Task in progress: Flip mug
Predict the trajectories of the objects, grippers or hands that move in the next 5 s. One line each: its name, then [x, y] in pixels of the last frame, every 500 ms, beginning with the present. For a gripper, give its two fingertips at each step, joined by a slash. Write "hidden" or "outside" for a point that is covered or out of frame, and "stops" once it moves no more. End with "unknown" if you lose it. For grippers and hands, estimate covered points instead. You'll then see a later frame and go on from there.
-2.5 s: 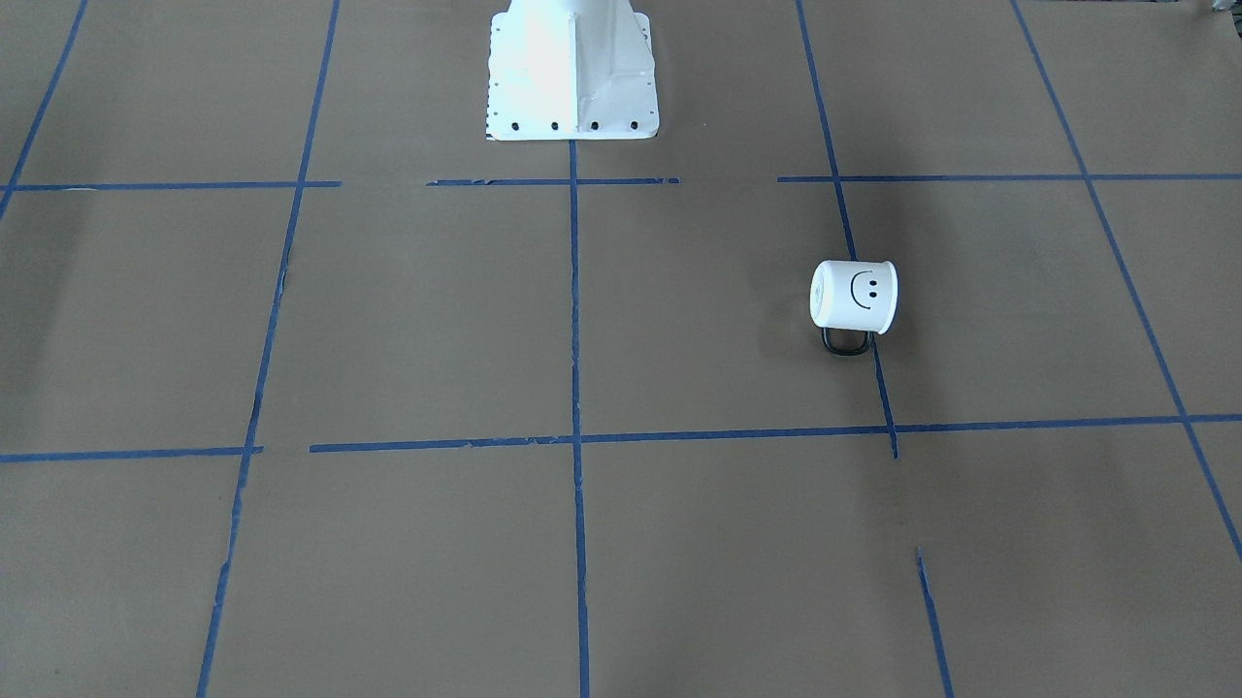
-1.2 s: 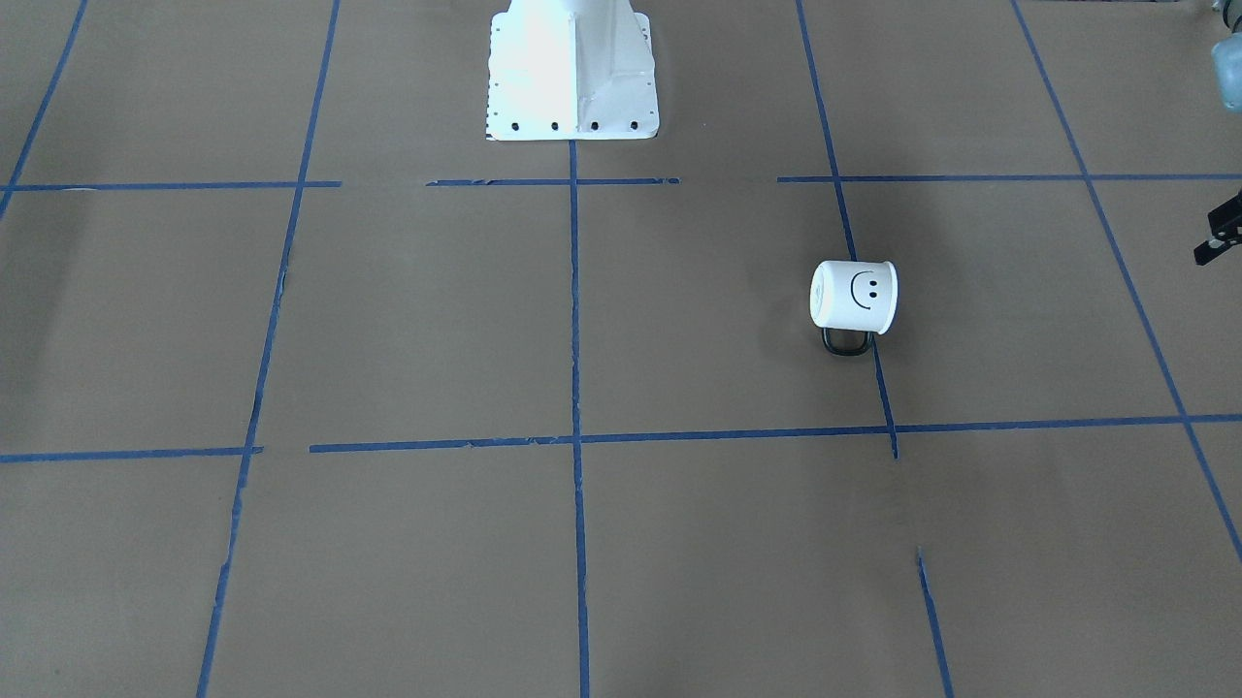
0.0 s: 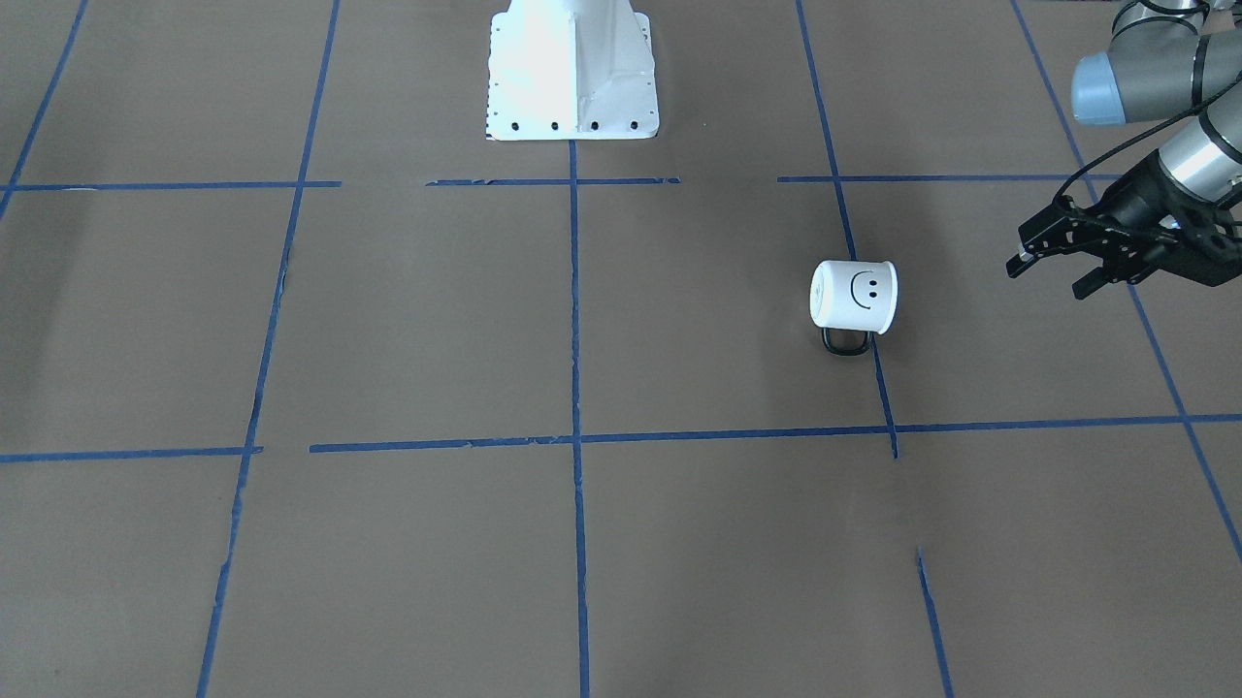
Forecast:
white smiley mug with black handle: [854, 301] [854, 301] [854, 301] [854, 301] [854, 301] [843, 297] [812, 288] [781, 279] [741, 273] [681, 271] [622, 268]
robot's left gripper: [1041, 304]/[984, 286] [955, 326]/[908, 308] [919, 308]/[882, 277] [903, 296]/[871, 263] [886, 306]/[855, 275] [855, 296]/[829, 266] [813, 255]/[810, 251] [780, 248]/[778, 245] [721, 248]/[718, 246] [646, 261]/[641, 262] [578, 268]/[573, 270]

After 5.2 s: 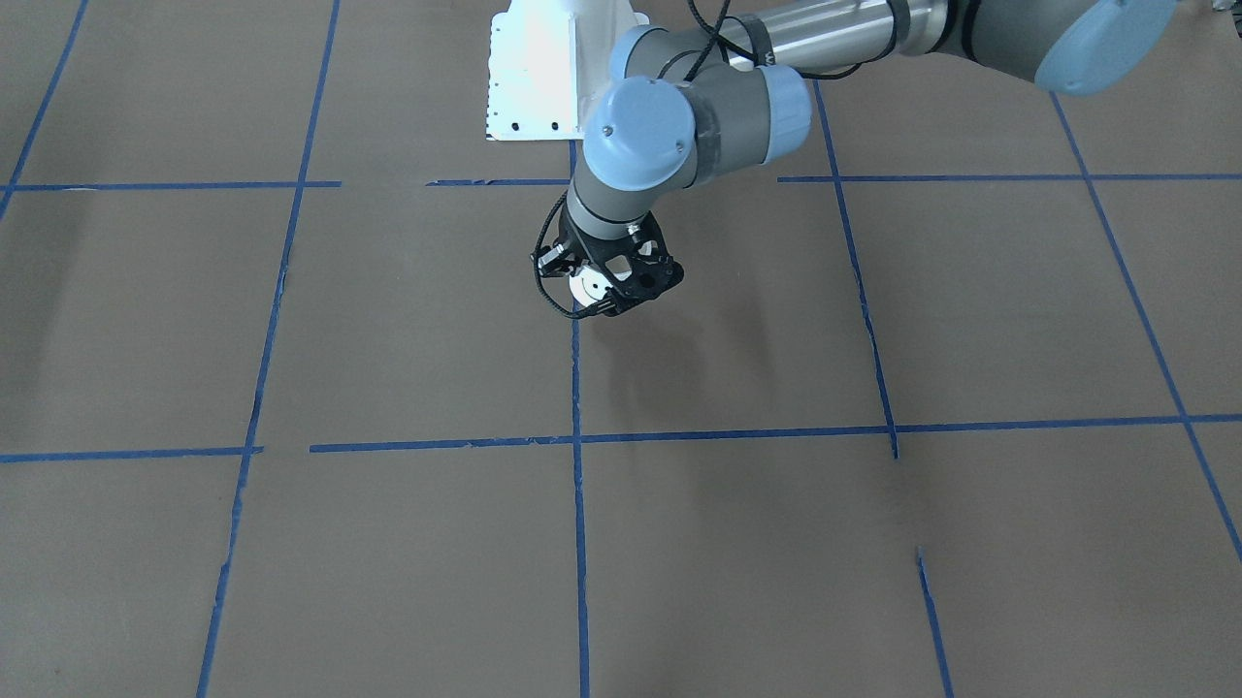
robot's left gripper: [566, 264]/[561, 267] [555, 261]/[550, 263] [562, 267]/[547, 274] [588, 234]/[522, 256] [738, 257]/[665, 263] [1038, 309]/[954, 300] outside/[1225, 261] outside outside stops

